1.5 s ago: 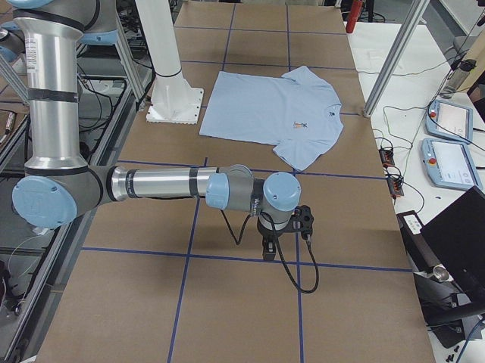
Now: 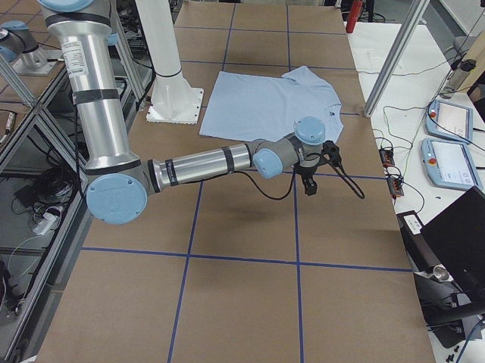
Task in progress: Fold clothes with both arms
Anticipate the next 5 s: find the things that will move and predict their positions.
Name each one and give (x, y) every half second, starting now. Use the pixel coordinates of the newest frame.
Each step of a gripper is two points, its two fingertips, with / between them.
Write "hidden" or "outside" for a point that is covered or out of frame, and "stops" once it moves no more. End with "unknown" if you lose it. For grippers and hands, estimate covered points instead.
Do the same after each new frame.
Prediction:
robot's right gripper: (299, 171)/(307, 192) (303, 156)/(310, 174) (297, 151)/(301, 167) (295, 155)/(299, 171) (297, 159)/(300, 173) (298, 163)/(300, 171) (298, 164)/(300, 169) (302, 161)/(302, 161) (297, 144)/(297, 144) (300, 128)/(300, 128) (311, 124)/(311, 124)

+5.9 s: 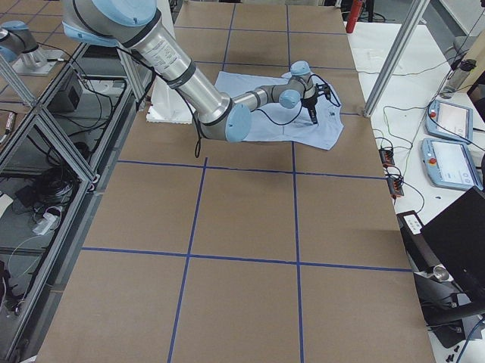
robot's left gripper: outside outside (301, 6)/(300, 11) (300, 25)/(301, 31) (304, 45)/(306, 53) (303, 58)/(304, 65) (302, 63)/(303, 71) (303, 65)/(303, 71) (303, 67)/(303, 70) (304, 68)/(304, 69) (308, 74)/(308, 75)
robot's right gripper: (314, 119)/(315, 123) (311, 111)/(313, 123) (304, 105)/(305, 118) (300, 105)/(301, 118) (297, 111)/(299, 125) (294, 116)/(297, 129) (294, 117)/(297, 130) (294, 118)/(297, 132) (297, 120)/(300, 134) stops

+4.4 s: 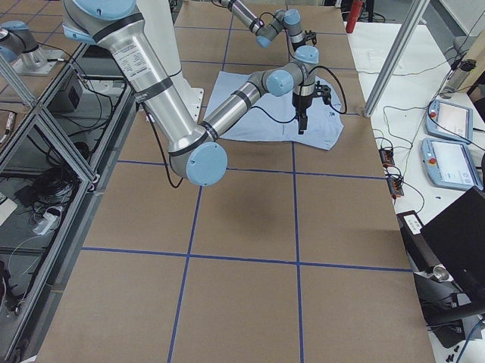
robot's left gripper: (304, 69)/(304, 69) (308, 70)/(308, 71) (306, 91)/(306, 91) (309, 95)/(309, 95) (314, 87)/(317, 93) (303, 78)/(306, 84) (288, 59)/(288, 66) (282, 51)/(281, 58) stops
robot's right gripper: (297, 120)/(300, 134) (298, 120)/(301, 134) (298, 120)/(301, 134) (298, 121)/(300, 136) (298, 122)/(300, 136) (294, 120)/(295, 135) (263, 126)/(261, 141) (231, 123)/(227, 137) (215, 119)/(212, 132) (210, 124)/(207, 137) (208, 126)/(205, 138)

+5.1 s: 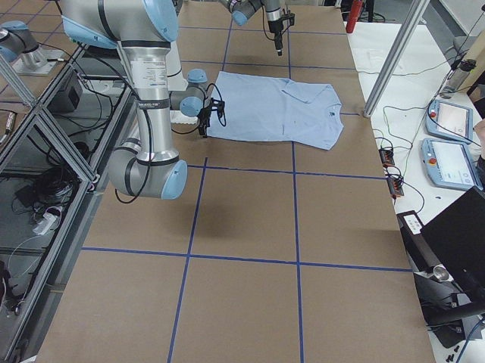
robot's left gripper: (280, 50)/(279, 56) (280, 50)/(279, 56) (280, 50)/(279, 56) (278, 50)/(278, 57) (257, 49)/(258, 55) (233, 64)/(235, 71) (228, 69)/(230, 76) (224, 70)/(225, 78) (223, 72)/(224, 78) stops
robot's right gripper: (208, 127)/(205, 138) (206, 129)/(203, 137) (204, 134)/(204, 134) (206, 132)/(206, 133) (207, 126)/(207, 126) stops

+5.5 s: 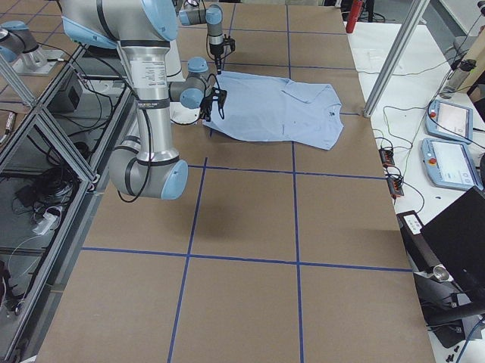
light blue T-shirt: (273, 109) (266, 107) (258, 105) (253, 104) (254, 105) (261, 105) (267, 106) (271, 106) (274, 106) stops
robot's left gripper: (219, 74)/(219, 75) (209, 68)/(209, 69) (203, 62)/(203, 62) (189, 57)/(189, 57) (196, 56)/(196, 56) (217, 54)/(217, 54) (253, 56)/(253, 56) (270, 56)/(270, 56) (280, 63)/(280, 63) (289, 70)/(289, 70) (290, 71)/(290, 71)
robot's right gripper: (209, 121)/(208, 121) (206, 115)/(206, 115) (197, 113)/(197, 113) (188, 111)/(188, 111) (199, 111)/(199, 111) (230, 111)/(230, 111) (263, 111)/(263, 112) (283, 113)/(283, 113) (299, 121)/(299, 121) (302, 125)/(302, 126) (302, 126)/(302, 127)

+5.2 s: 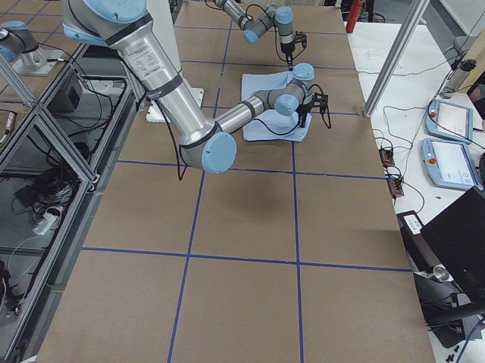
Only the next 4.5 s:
light blue T-shirt: (276, 107) (276, 107) (276, 107) (276, 107) (276, 107) (276, 107) (266, 114) (253, 121) (241, 129) (237, 130)
robot's left gripper: (290, 71)/(290, 71) (290, 70)/(290, 72) (290, 64)/(290, 73) (290, 60)/(290, 69) (290, 58)/(291, 67) (290, 58)/(291, 67) (290, 58)/(291, 67) (290, 58)/(292, 67) (290, 57)/(291, 66) (285, 58)/(286, 66)
robot's right gripper: (302, 126)/(302, 127) (303, 122)/(301, 130) (297, 113)/(295, 128) (268, 121)/(266, 136) (254, 129)/(251, 143) (251, 135)/(249, 142) (248, 140)/(248, 140) (226, 146)/(226, 146) (195, 150)/(195, 150) (199, 134)/(197, 143)

